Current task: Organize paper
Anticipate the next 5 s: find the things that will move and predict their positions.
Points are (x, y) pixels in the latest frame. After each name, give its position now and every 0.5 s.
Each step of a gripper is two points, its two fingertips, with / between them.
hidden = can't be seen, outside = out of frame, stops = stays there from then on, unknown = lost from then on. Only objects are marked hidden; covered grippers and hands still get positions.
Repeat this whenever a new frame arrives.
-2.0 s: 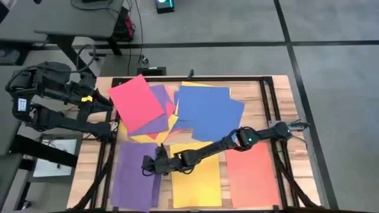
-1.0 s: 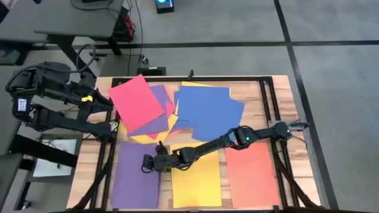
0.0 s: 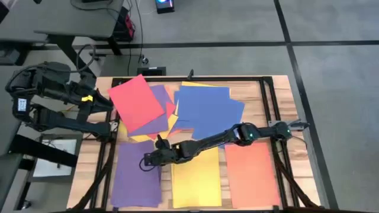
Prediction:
blue paper sheet: (219, 120) (219, 120) (219, 120) (219, 120) (219, 120) (219, 120) (219, 119) (219, 117) (225, 117) (235, 113) (242, 110)
blue paper sheet: (204, 104) (204, 104) (204, 104) (204, 104) (204, 104) (204, 104) (201, 106) (200, 108) stops
left gripper: (113, 106)/(113, 105) (113, 106)/(113, 105) (147, 112)/(148, 110) (169, 108)/(170, 107) (178, 111)/(179, 110) (186, 112)/(187, 111) (185, 113)/(186, 112) stops
right gripper: (157, 165)/(156, 157) (164, 144)/(161, 137) (206, 106)/(203, 101) (218, 104)/(214, 99) (217, 116)/(213, 111) (219, 119)/(215, 115) (228, 115)/(225, 111) (231, 110)/(228, 106) (228, 111)/(226, 109) (235, 109)/(233, 107) (241, 106)/(240, 103)

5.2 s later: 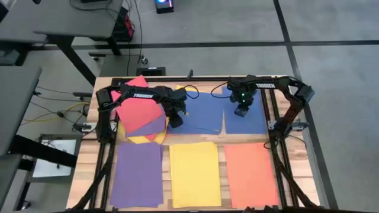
blue paper sheet: (198, 110) (197, 111) (196, 111) (195, 111) (195, 111) (194, 111) (194, 110) (195, 109) (207, 109) (224, 109) (229, 102)
left gripper: (183, 115)/(184, 114) (184, 111)/(188, 108) (184, 117)/(189, 115) (185, 122)/(190, 123) (185, 127)/(190, 128) (186, 126)/(190, 127) (187, 126)/(191, 127) (189, 125)/(191, 125) (194, 117)/(196, 117) (202, 109)/(203, 108) (205, 108)/(207, 104)
right gripper: (243, 105)/(241, 103) (238, 101)/(235, 98) (236, 105)/(232, 101) (233, 109)/(230, 105) (232, 113)/(227, 108) (232, 114)/(227, 109) (232, 114)/(227, 109) (232, 114)/(227, 108) (236, 110)/(229, 102) (244, 105)/(236, 97) (245, 105)/(238, 99)

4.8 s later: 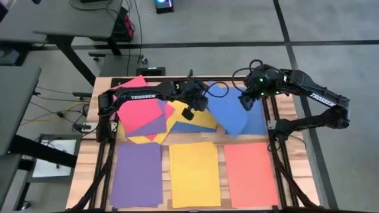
blue paper sheet: (230, 106) (229, 95) (227, 90) (227, 90) (227, 90) (227, 90) (230, 90) (238, 92) (244, 101) (246, 115) (245, 115)
left gripper: (206, 107)/(207, 105) (203, 109)/(206, 103) (198, 109)/(201, 101) (192, 105)/(195, 100) (191, 103)/(194, 99) (191, 103)/(194, 99) (190, 103)/(193, 99) (189, 99)/(192, 96) (185, 95)/(187, 93) (179, 93)/(182, 90) (179, 93)/(182, 90)
right gripper: (246, 105)/(238, 98) (243, 105)/(238, 101) (240, 105)/(237, 102) (239, 104)/(234, 98) (234, 105)/(228, 98) (231, 106)/(226, 101) (230, 107)/(227, 104) (228, 106)/(226, 104) (227, 111)/(226, 109) (227, 122)/(227, 120) (226, 121)/(226, 118)

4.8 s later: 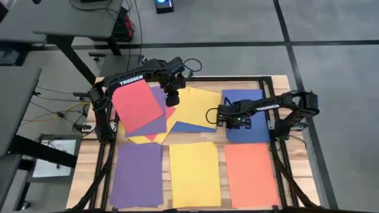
blue paper sheet: (246, 115) (245, 114) (246, 113) (246, 112) (245, 112) (245, 112) (245, 112) (245, 111) (245, 110) stops
blue paper sheet: (245, 115) (245, 114) (245, 112) (246, 112) (245, 111) (245, 111) (245, 111) (245, 111) (245, 110) (244, 107) (244, 106)
right gripper: (226, 121)/(226, 119) (226, 120)/(226, 117) (226, 120)/(226, 117) (225, 119)/(225, 114) (223, 121)/(223, 115) (227, 130)/(226, 124) (232, 140)/(231, 135) (233, 137)/(232, 133) (232, 133)/(231, 128) (227, 128)/(225, 123) (220, 122)/(219, 116)

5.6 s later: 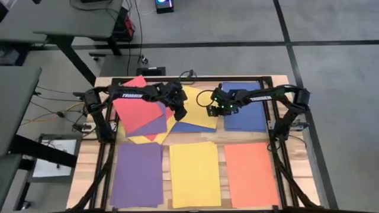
yellow paper sheet: (195, 107) (193, 106) (191, 105) (190, 105) (189, 106) (187, 107) (185, 107) (188, 106) (190, 106) (191, 104) (194, 103)
left gripper: (184, 108)/(185, 106) (183, 111)/(185, 109) (182, 114)/(184, 112) (183, 113)/(185, 111) (185, 112)/(187, 110) (187, 111)/(188, 109) (186, 111)/(188, 109) (186, 111)/(188, 109) (186, 111)/(188, 109) (185, 109)/(188, 105) (181, 104)/(187, 97)
right gripper: (214, 115)/(213, 107) (210, 115)/(210, 107) (207, 115)/(206, 107) (202, 114)/(202, 106) (197, 112)/(199, 104) (192, 109)/(195, 102) (192, 105)/(196, 99) (194, 107)/(196, 104) (199, 108)/(200, 106) (201, 107)/(201, 106) (203, 107)/(203, 105)

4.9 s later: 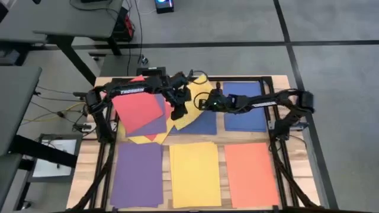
yellow paper sheet: (191, 102) (204, 106) (198, 139) (192, 168) (188, 179) (196, 173) stops
left gripper: (183, 106)/(189, 99) (174, 92)/(176, 89) (158, 89)/(159, 87) (144, 88)/(145, 86) (140, 92)/(141, 89) (140, 92)/(141, 90) (140, 92)/(142, 89) (140, 92)/(142, 89) (141, 92)/(142, 90) stops
right gripper: (201, 107)/(201, 105) (213, 108)/(213, 106) (206, 140)/(205, 138) (200, 166)/(200, 164) (204, 172)/(203, 170) (211, 164)/(210, 162) (211, 165)/(210, 163) (210, 167)/(209, 165) (210, 166)/(209, 164) (214, 166)/(210, 160) (220, 162)/(216, 156)

